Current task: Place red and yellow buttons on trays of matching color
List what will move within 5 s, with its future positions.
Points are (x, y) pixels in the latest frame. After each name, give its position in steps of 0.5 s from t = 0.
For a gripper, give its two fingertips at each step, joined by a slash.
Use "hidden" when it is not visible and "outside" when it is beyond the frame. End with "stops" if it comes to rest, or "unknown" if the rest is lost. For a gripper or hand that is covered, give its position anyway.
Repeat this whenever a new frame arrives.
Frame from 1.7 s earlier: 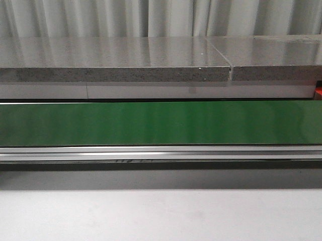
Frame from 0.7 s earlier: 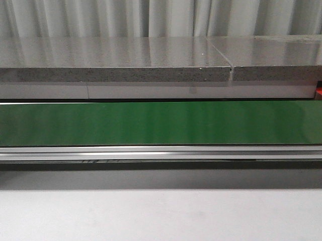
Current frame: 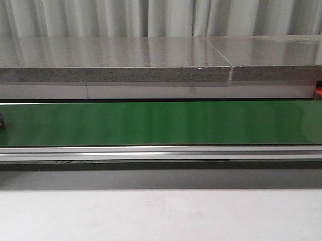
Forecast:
red push button: (1, 119) (7, 106) (20, 105) (37, 104) (55, 104) (70, 104) (88, 104) (105, 104) (122, 104) (138, 104) (155, 104)

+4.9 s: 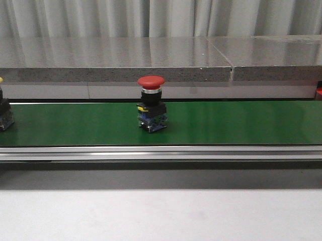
red push button: (152, 104) (167, 103) (184, 103) (202, 103) (219, 103) (238, 99) (255, 80) hidden hidden hidden hidden
yellow push button: (3, 105) (11, 104) (26, 104) (42, 104) (58, 103) (75, 103) (90, 103) (106, 103) (122, 102) (138, 102) (154, 102)
robot's right gripper: outside outside outside (321, 17)/outside (249, 41)/(288, 41) (220, 86)/(250, 82) (227, 82)/(245, 79) (319, 44)/outside outside outside outside

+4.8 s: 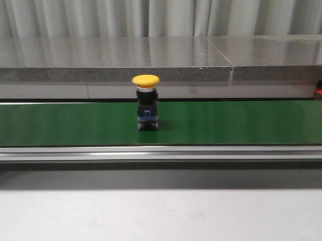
yellow push button: (147, 102) (164, 102) (182, 102) (199, 102) (217, 101) (233, 101) (250, 101) (263, 84) hidden hidden hidden
robot's right gripper: outside outside outside outside outside (285, 77)/(315, 78) (249, 84)/(275, 80) (248, 79)/(263, 77) (306, 32)/outside outside outside

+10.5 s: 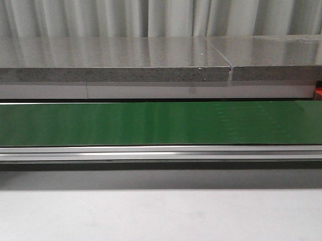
yellow push button: hidden hidden hidden hidden hidden hidden hidden hidden hidden (2, 104) (13, 102)

